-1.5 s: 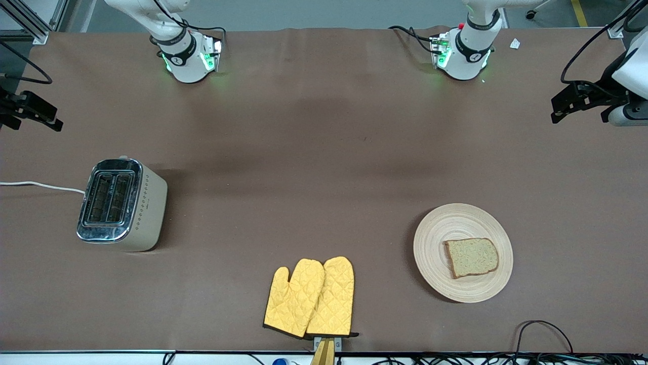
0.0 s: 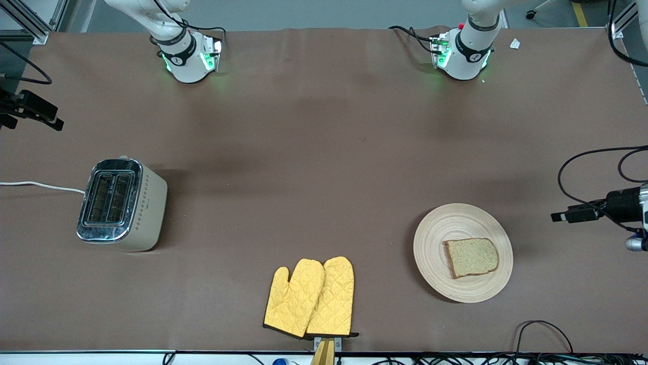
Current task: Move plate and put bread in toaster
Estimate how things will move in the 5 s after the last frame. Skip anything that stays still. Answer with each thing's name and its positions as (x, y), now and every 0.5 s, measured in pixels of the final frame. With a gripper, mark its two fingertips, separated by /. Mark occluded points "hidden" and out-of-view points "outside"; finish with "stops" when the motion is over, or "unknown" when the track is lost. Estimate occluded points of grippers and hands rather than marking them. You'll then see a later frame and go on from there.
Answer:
round wooden plate: (463, 252) (463, 252) (463, 252) (460, 254) (457, 256) (439, 250) (387, 225) (332, 206) (283, 192) stops
slice of bread: (471, 257) (471, 257) (471, 257) (469, 258) (466, 260) (448, 254) (396, 231) (340, 211) (290, 197) (285, 196) (285, 198)
robot's left gripper: (553, 218)/(568, 211) (528, 237)/(532, 230) (512, 244)/(513, 240) (504, 245)/(504, 242) (501, 247)/(501, 246) (479, 242)/(480, 241) (435, 227)/(436, 227) (370, 205)/(371, 206) (316, 189)/(318, 190) (315, 190)/(319, 192) (354, 226)/(370, 229)
robot's right gripper: (17, 125)/(60, 127) (18, 124)/(61, 126) (18, 124)/(61, 126) (18, 124)/(61, 126) (18, 124)/(61, 126) (18, 124)/(61, 126) (18, 124)/(61, 126) (19, 124)/(61, 126) (20, 127)/(62, 129) (51, 133)/(90, 133) (177, 172)/(210, 172)

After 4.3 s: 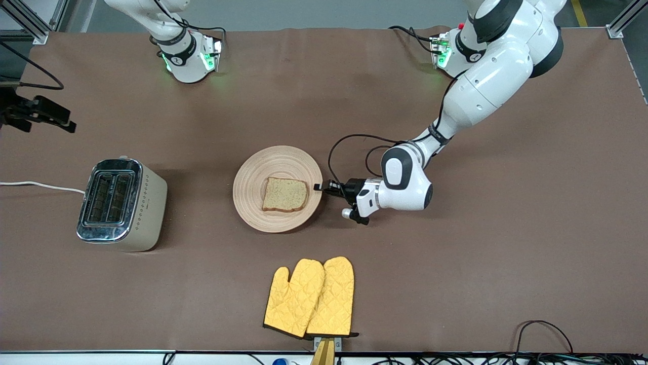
slice of bread: (285, 195) (285, 198) (285, 198) (285, 198) (285, 198) (276, 199) (221, 188) (134, 185) (84, 190) (86, 193) hidden
robot's left gripper: (313, 187)/(315, 188) (337, 215)/(349, 217) (384, 237)/(404, 239) (462, 219)/(489, 219) (498, 175)/(533, 172) (528, 133)/(566, 129) (532, 98)/(572, 93) (539, 89)/(582, 82) (540, 104)/(584, 101) (537, 109)/(581, 106) (537, 111)/(580, 108)
robot's right gripper: (31, 128)/(72, 129) (128, 162)/(163, 162) (230, 191)/(259, 194) (251, 200)/(276, 203) (260, 201)/(275, 203) (266, 200)/(269, 201) (205, 193)/(207, 193) (94, 186)/(97, 186) (65, 204)/(69, 204) (76, 210)/(82, 210) (83, 206)/(114, 208)

